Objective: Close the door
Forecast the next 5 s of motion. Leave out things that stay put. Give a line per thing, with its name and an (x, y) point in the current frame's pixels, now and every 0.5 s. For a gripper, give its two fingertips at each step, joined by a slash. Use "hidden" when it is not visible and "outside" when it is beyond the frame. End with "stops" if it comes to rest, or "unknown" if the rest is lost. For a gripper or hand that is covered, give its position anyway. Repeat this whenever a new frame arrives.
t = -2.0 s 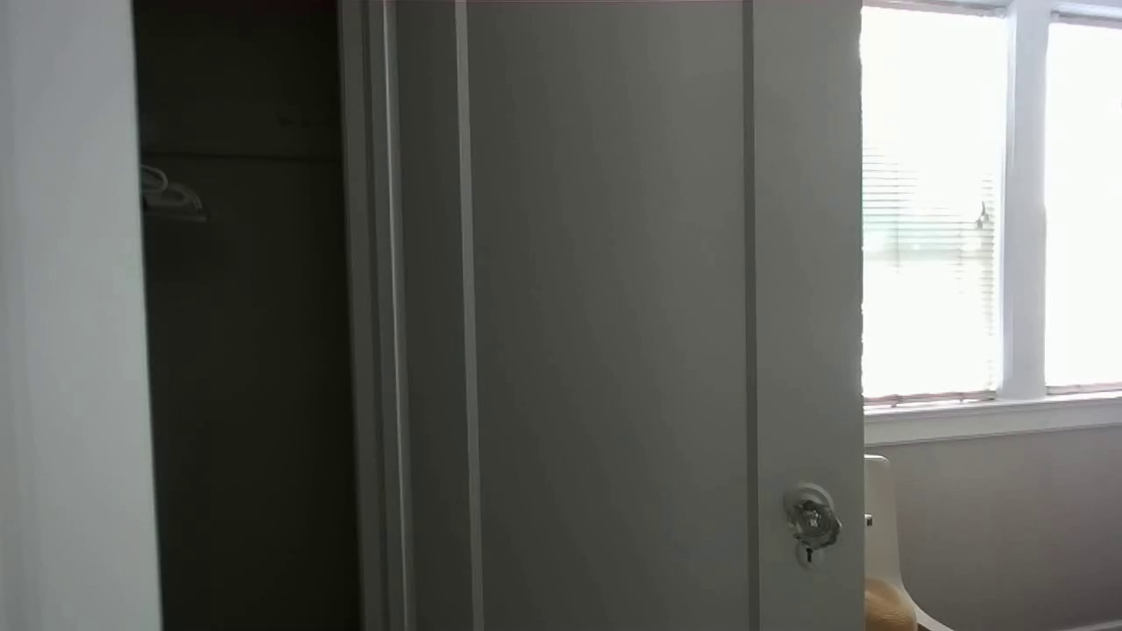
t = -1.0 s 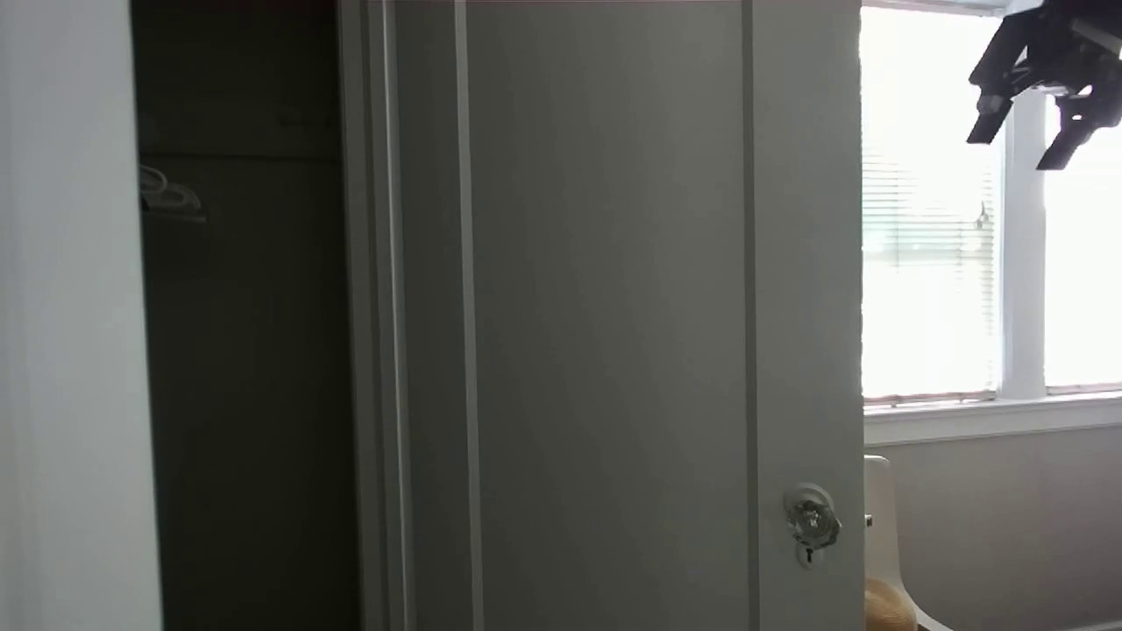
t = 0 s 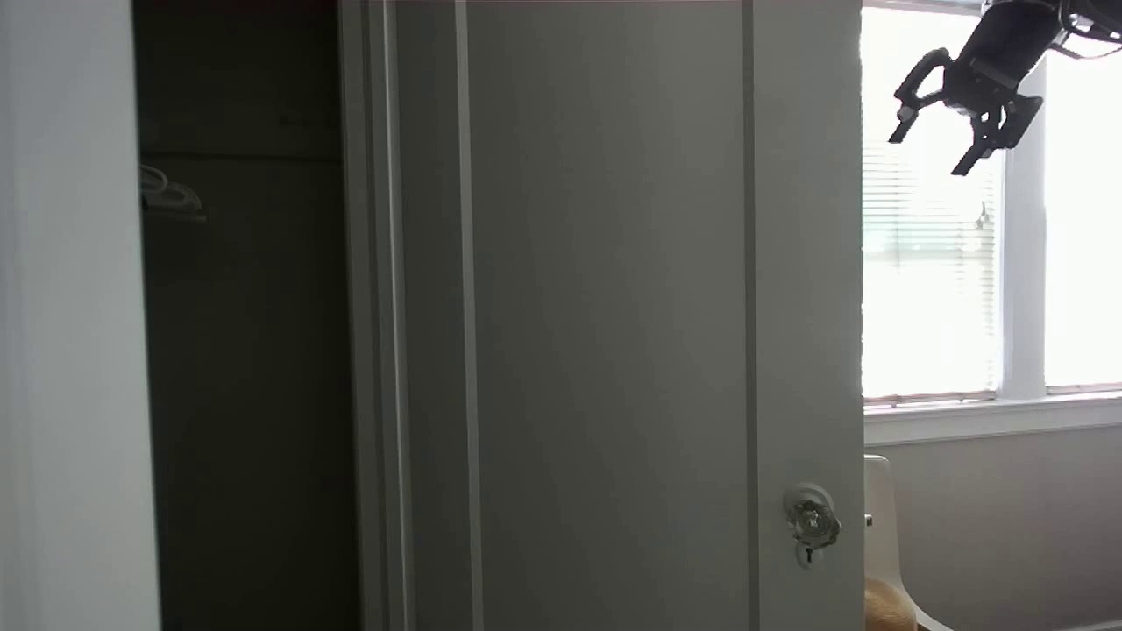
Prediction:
white paneled door: (631, 315) (631, 315) (631, 315) (631, 315) (631, 315) (631, 315) (619, 315) (589, 315) (546, 315) (472, 315) (401, 315)
gripper: (960, 175)/(900, 147) (943, 202)/(884, 176) (909, 220)/(854, 189) (893, 222)/(839, 189) (890, 220)/(836, 183) (918, 203)/(858, 158) (913, 204)/(850, 144) (866, 213)/(803, 130) (800, 222)/(731, 118) (826, 222)/(762, 116) (819, 204)/(751, 118)

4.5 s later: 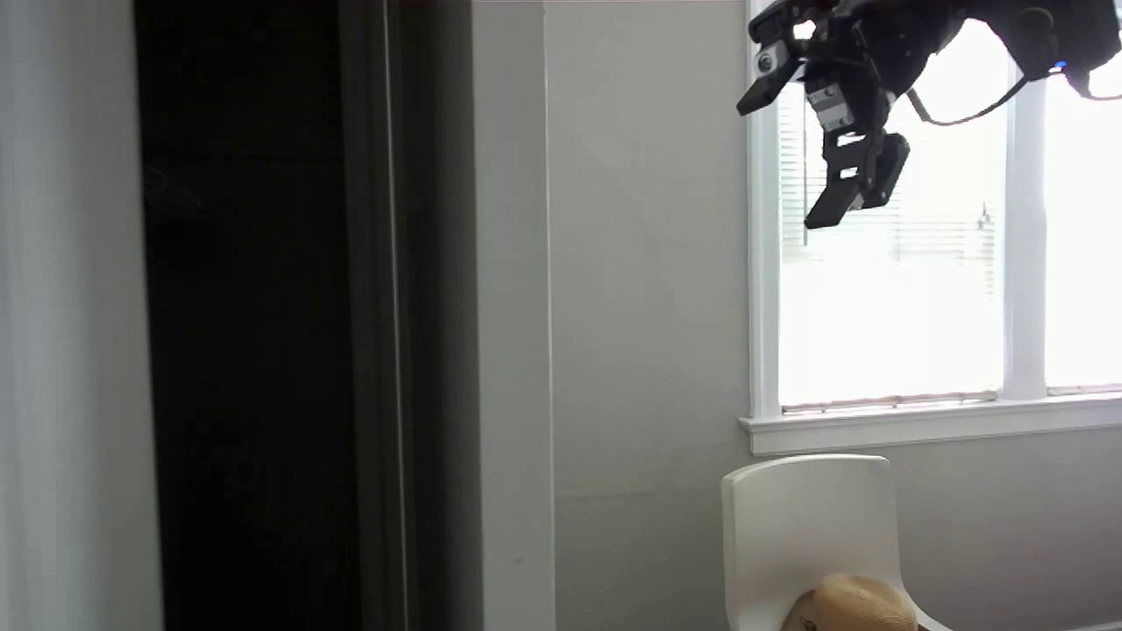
white paneled door: (477, 315) (405, 315) (334, 315) (279, 315) (288, 315) (296, 315) (290, 315) (279, 315) (270, 315) stops
gripper: (822, 225)/(757, 119) (820, 205)/(752, 118) (783, 177)/(723, 65) (747, 125)/outside (757, 148)/(716, 10) (639, 179)/(596, 36) (474, 175)/(412, 15) (367, 163)/outside (342, 167)/(262, 0) (301, 168)/outside (312, 172)/outside

